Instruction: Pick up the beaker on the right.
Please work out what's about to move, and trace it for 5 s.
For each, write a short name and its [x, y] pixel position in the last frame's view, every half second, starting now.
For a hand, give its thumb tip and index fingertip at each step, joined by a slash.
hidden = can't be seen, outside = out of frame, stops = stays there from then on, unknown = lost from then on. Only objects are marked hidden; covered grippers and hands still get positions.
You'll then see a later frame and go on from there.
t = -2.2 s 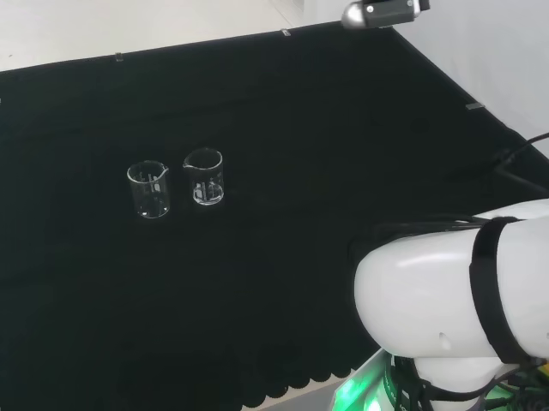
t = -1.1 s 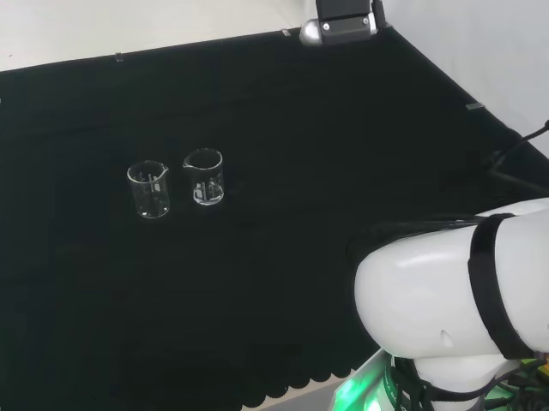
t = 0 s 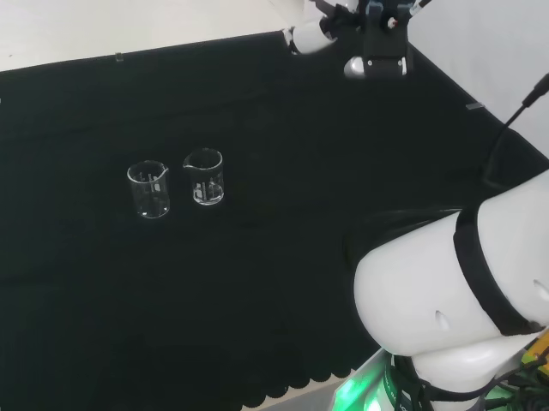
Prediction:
black and white robot hand: [287, 36]/[293, 0] [284, 68]/[288, 20] [276, 106]/[275, 59] [268, 121]/[266, 76] [259, 130]/[257, 88] [251, 136]/[250, 93] [248, 138]/[254, 98] [240, 145]/[238, 105] [237, 151]/[229, 110] [234, 156]/[225, 114] [232, 159]/[220, 118]

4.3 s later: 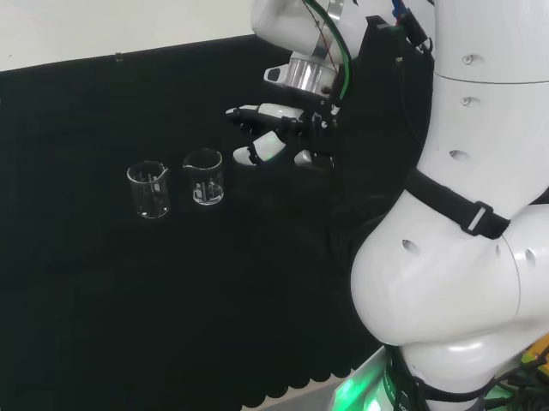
black and white robot hand: [235, 154]/[226, 113] [233, 158]/[222, 117] [229, 163]/[217, 123] [225, 167]/[213, 127] [220, 170]/[208, 130] [215, 174]/[202, 134] [214, 173]/[199, 135] [214, 170]/[199, 133] [212, 172]/[198, 132] [210, 175]/[196, 132] [207, 178]/[195, 132]

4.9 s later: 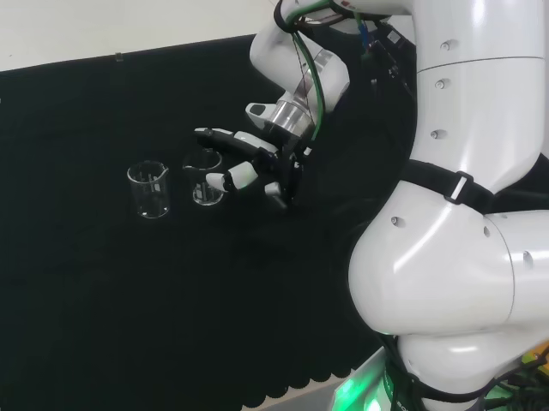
black and white robot hand: [208, 177]/[195, 132] [206, 180]/[195, 135] [204, 183]/[196, 138] [202, 184]/[195, 140] [199, 183]/[190, 142] [197, 182]/[186, 147] [197, 182]/[185, 150] [196, 183]/[184, 149] [193, 183]/[181, 150] [192, 183]/[187, 157] [192, 182]/[194, 160]

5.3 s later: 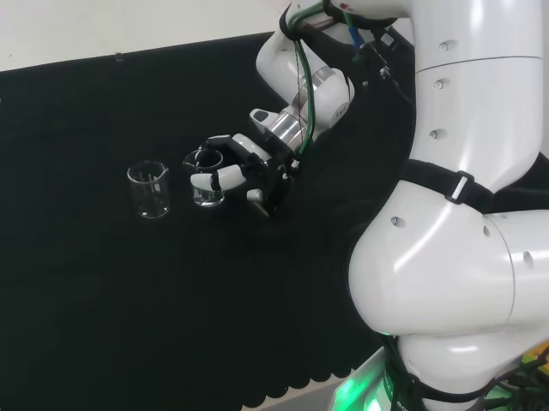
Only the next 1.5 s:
clear glass beaker: [205, 178] [208, 172] [207, 166] [205, 162]
black and white robot hand: [192, 179]/[196, 158] [193, 174]/[198, 151] [191, 169]/[194, 145] [189, 165]/[191, 141]

